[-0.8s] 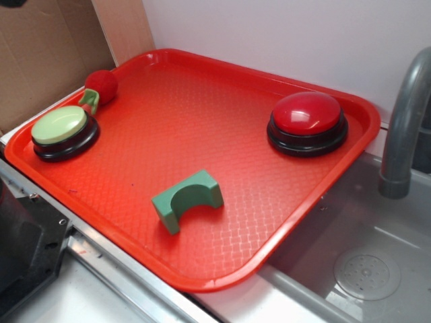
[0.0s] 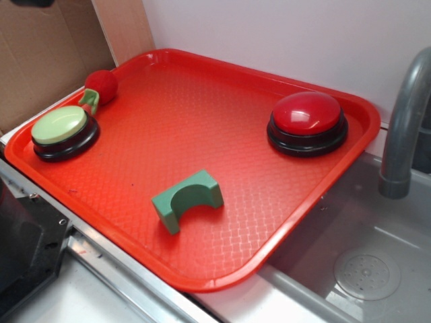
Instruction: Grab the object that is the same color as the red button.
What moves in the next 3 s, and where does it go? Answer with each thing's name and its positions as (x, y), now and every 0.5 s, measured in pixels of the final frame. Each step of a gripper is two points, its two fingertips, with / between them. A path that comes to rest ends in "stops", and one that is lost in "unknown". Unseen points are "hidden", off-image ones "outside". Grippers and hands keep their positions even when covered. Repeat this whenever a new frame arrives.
red plush apple with green leaves: (99, 90) (99, 90) (99, 90) (98, 87) (102, 86) (97, 77) (92, 64)
robot's right gripper: (2, 3)/(45, 7) (29, 25)/(77, 23) (61, 69)/(105, 62) (84, 95)/(123, 88) (99, 92)/(127, 87) (94, 95)/(122, 92) (96, 71)/(124, 69)

